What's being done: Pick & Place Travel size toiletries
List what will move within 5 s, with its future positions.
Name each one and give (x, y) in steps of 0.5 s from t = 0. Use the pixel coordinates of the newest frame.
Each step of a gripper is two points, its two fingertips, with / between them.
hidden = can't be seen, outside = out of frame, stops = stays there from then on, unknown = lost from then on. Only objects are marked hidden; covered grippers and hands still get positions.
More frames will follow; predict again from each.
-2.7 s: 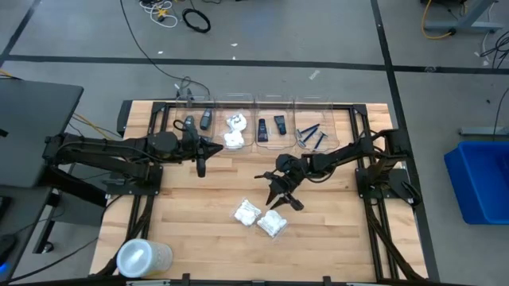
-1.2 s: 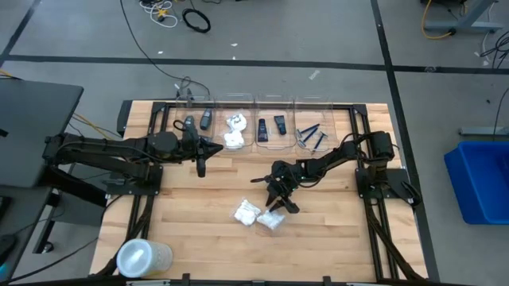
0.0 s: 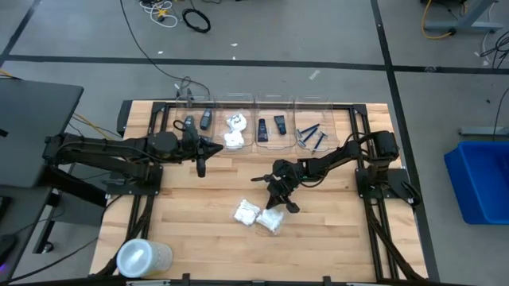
clear bag of white cotton items: (270, 220) (267, 215) (264, 209) (263, 203) (262, 195) (261, 173) (259, 154) (258, 148) stops
robot's left gripper: (223, 146)/(223, 147) (223, 146)/(223, 147) (223, 146)/(223, 147) (223, 146)/(223, 147) (223, 146)/(223, 147) (224, 144)/(225, 145) (227, 143)/(228, 145) (239, 143)/(242, 152) (247, 142)/(250, 153) (258, 144)/(262, 155) (260, 142)/(264, 152)
robot's right gripper: (267, 209)/(267, 209) (266, 208)/(266, 208) (265, 201)/(265, 201) (265, 199)/(265, 199) (267, 188)/(267, 188) (266, 164)/(266, 164) (265, 146)/(265, 146) (264, 139)/(264, 139) stops

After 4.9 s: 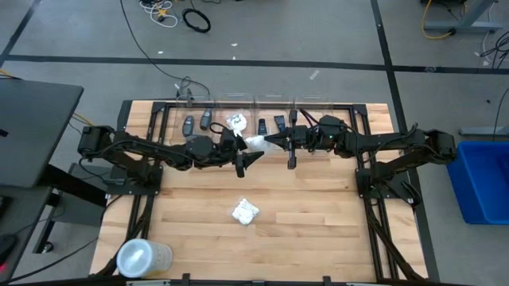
clear bag of white cotton items: (258, 146) (259, 147) (259, 147) (259, 146) (258, 144) (254, 130) (249, 120) (243, 112) (238, 106) (232, 104) (227, 110)
robot's left gripper: (260, 142)/(264, 152) (260, 144)/(263, 150) (261, 146)/(262, 149) (261, 146)/(262, 149) (260, 143)/(261, 146) (256, 129)/(257, 132) (250, 117)/(252, 120) (244, 116)/(246, 118) (240, 111)/(242, 113) (231, 105)/(234, 107) (227, 112)/(229, 113)
robot's right gripper: (264, 138)/(264, 138) (264, 138)/(264, 138) (264, 139)/(264, 138) (264, 141)/(265, 136) (274, 135)/(275, 126) (275, 131)/(276, 122) (274, 136)/(275, 129) (274, 136)/(275, 128) (276, 127)/(278, 120) stops

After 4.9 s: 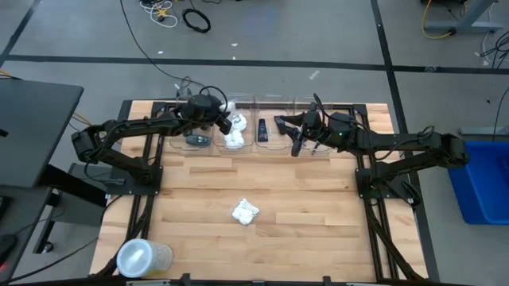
clear bag of white cotton items: (227, 110) (227, 110) (227, 122) (227, 130) stops
robot's left gripper: (227, 111)/(229, 113) (227, 112)/(230, 114) (225, 111)/(233, 116) (228, 114)/(235, 121) (239, 129)/(243, 136) (235, 126)/(238, 132) (229, 128)/(231, 133) (229, 133)/(231, 137) (232, 147)/(233, 152) (233, 153)/(234, 158) (232, 164)/(231, 170)
robot's right gripper: (277, 123)/(280, 117) (277, 124)/(280, 118) (277, 124)/(280, 118) (277, 124)/(280, 118) (277, 124)/(280, 118) (277, 124)/(280, 118) (277, 124)/(280, 118) (277, 124)/(280, 119) (278, 126)/(281, 121) (277, 128)/(280, 122) (275, 139)/(276, 133)

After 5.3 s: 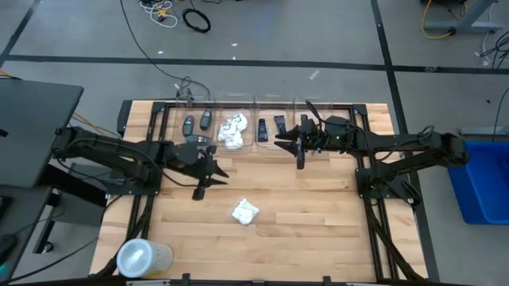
robot's left gripper: (229, 176)/(227, 182) (225, 190)/(223, 196) (224, 203)/(222, 209) (226, 212)/(224, 218) (229, 213)/(227, 219) (230, 213)/(228, 219) (228, 211)/(227, 217) (228, 212)/(226, 217) (231, 214)/(228, 221) (233, 207)/(228, 220) (234, 206)/(229, 219)
robot's right gripper: (275, 142)/(276, 136) (274, 153)/(274, 146) stops

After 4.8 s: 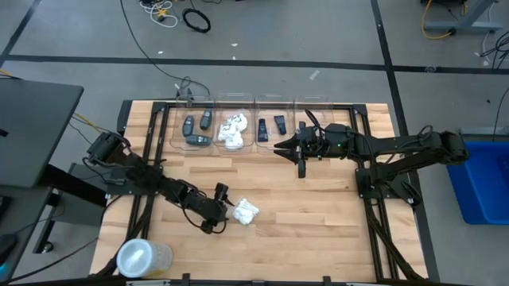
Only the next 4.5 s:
clear bag of white cotton items: (245, 211) (245, 211) (245, 211) (245, 212) (246, 212) (247, 213) (250, 215) (241, 219) (239, 213) (244, 188)
robot's left gripper: (234, 206)/(229, 219) (235, 207)/(230, 220) (234, 209)/(231, 218) (233, 211)/(232, 215) (233, 212)/(232, 214) (235, 213)/(235, 214) (237, 213)/(237, 213) (236, 210)/(236, 210) (235, 204)/(235, 205) (239, 179)/(239, 179)

